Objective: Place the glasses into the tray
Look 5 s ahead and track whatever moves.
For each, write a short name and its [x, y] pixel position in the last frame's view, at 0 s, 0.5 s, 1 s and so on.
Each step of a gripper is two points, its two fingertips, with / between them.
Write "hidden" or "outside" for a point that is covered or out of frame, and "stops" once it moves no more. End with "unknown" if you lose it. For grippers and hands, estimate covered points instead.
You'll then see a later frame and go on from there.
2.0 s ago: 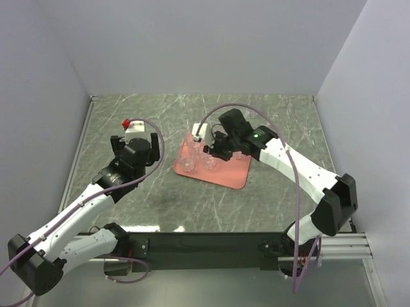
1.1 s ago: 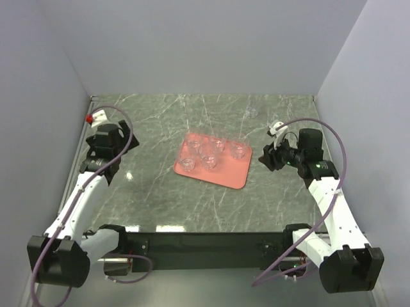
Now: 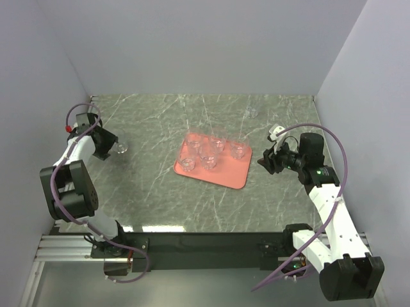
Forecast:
clear glass tumbler: [119, 143] [122, 147] [134, 149] [158, 151] [185, 165] [205, 173] [218, 173] [221, 170] stops
robot's left gripper: [109, 154]/[117, 143] [113, 148]/[113, 148] [122, 157]/[122, 157] [144, 153]/[144, 153] [174, 164]/[174, 164] [197, 174]/[197, 174] [209, 172]/[209, 172] [211, 170]/[211, 170] [207, 168]/[218, 168] [197, 153]/[217, 154] [144, 139]/[168, 138]
robot's right gripper: [258, 160]/[264, 153] [258, 161]/[264, 153] [258, 161]/[264, 153] [259, 160]/[265, 153] [259, 160]/[266, 153] [259, 160]/[266, 153] [259, 160]/[266, 153] [259, 161]/[265, 153] [259, 161]/[265, 154] [262, 160]/[268, 153] [263, 144]/[271, 139]

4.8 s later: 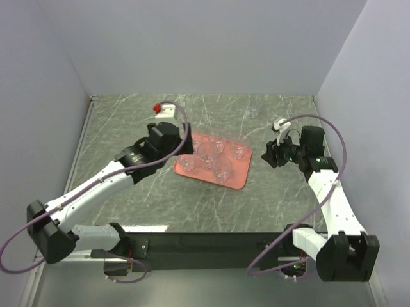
clear glass tumbler: [252, 108] [252, 108] [252, 108] [252, 108] [252, 108] [253, 111] [259, 118] [261, 145] [255, 159] [247, 161] [243, 163]
robot's left gripper: [169, 140]/[192, 140] [127, 146]/[152, 143] [119, 145]/[144, 140] stops
robot's right gripper: [262, 156]/[269, 150] [265, 117]/[273, 115] [265, 99]/[273, 101] [259, 101]/[265, 103] [260, 104]/[262, 105] [261, 106]/[261, 106] [269, 112]/[269, 112] [270, 136]/[270, 136] [263, 148]/[263, 148] [256, 152]/[256, 152] [251, 154]/[251, 154]

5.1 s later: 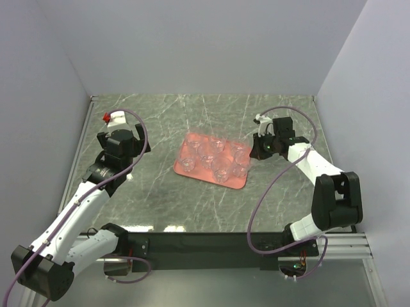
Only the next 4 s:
robot's left gripper: [118, 144]/[143, 138] [119, 144]/[143, 138] [117, 146]/[141, 140] [118, 149]/[143, 144] [118, 151]/[142, 146] stops
robot's right gripper: [250, 155]/[250, 155] [248, 154]/[257, 150] [264, 150]/[285, 141] [297, 148]/[322, 152] [307, 149]/[331, 158] [314, 151]/[337, 162] [316, 152]/[339, 163] stops

